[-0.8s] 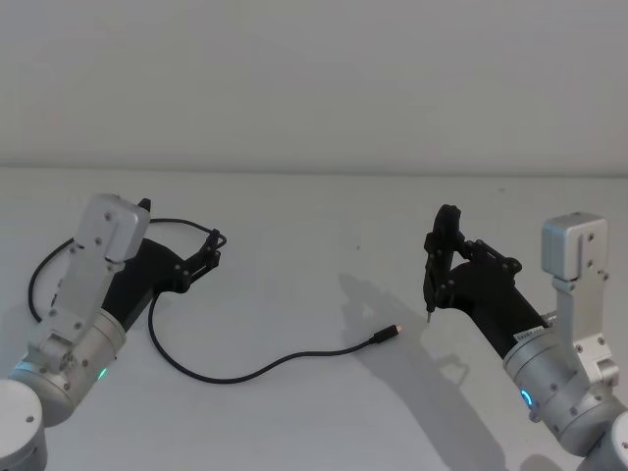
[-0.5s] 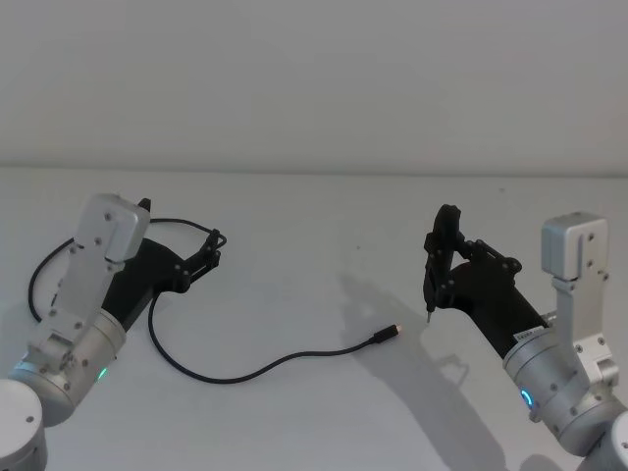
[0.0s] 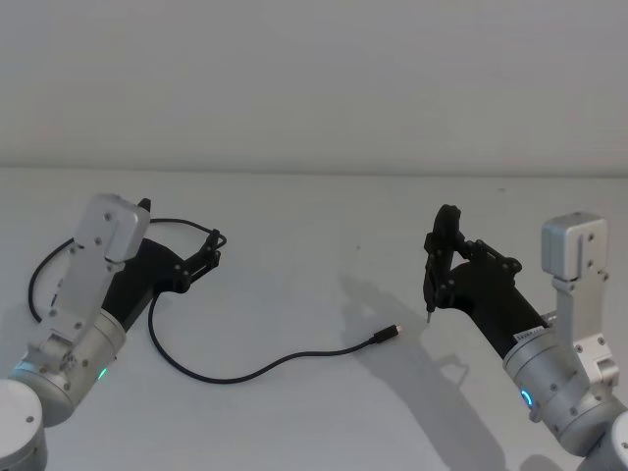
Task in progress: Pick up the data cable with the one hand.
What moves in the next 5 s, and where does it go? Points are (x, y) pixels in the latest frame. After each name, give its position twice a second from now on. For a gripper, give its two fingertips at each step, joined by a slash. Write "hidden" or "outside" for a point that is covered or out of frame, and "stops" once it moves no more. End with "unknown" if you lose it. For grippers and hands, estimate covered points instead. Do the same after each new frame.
robot's left gripper: (148, 202)/(213, 234) (148, 202)/(213, 234) (149, 202)/(214, 234) (174, 208)/(234, 247) (216, 221)/(267, 271) (243, 244)/(288, 299) (245, 266)/(285, 320) (253, 281)/(289, 334) (269, 294)/(301, 348) (278, 303)/(308, 356) (281, 311)/(310, 364)

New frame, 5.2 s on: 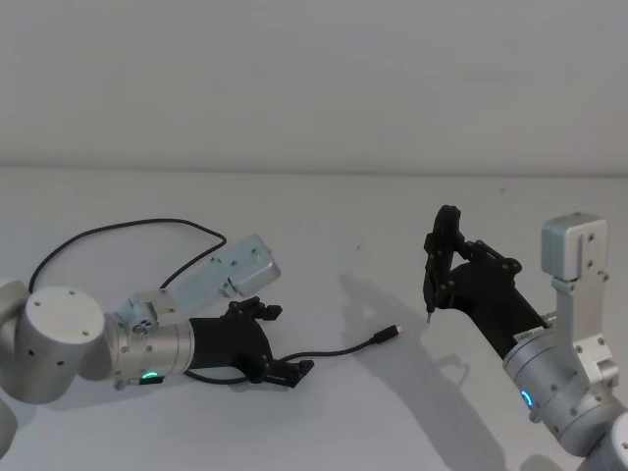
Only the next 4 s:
black data cable: (177, 301) (177, 301) (174, 297) (172, 295) (174, 294) (182, 288) stops
black screwdriver: (440, 257) (440, 257) (440, 257) (438, 252) (436, 238) (432, 208) (430, 194) (426, 193) (423, 192)
robot's left gripper: (282, 313)/(311, 366) (288, 322)/(310, 363) (293, 336)/(301, 351) (293, 341)/(295, 345) (302, 326)/(304, 330) (312, 311)/(314, 316) (315, 307)/(317, 311) stops
robot's right gripper: (430, 238)/(448, 232) (430, 238)/(448, 232) (430, 238)/(448, 232) (430, 238)/(448, 232) (426, 214)/(445, 208) (423, 184)/(442, 177) (422, 171)/(441, 164) (418, 168)/(437, 162) (415, 170)/(434, 163)

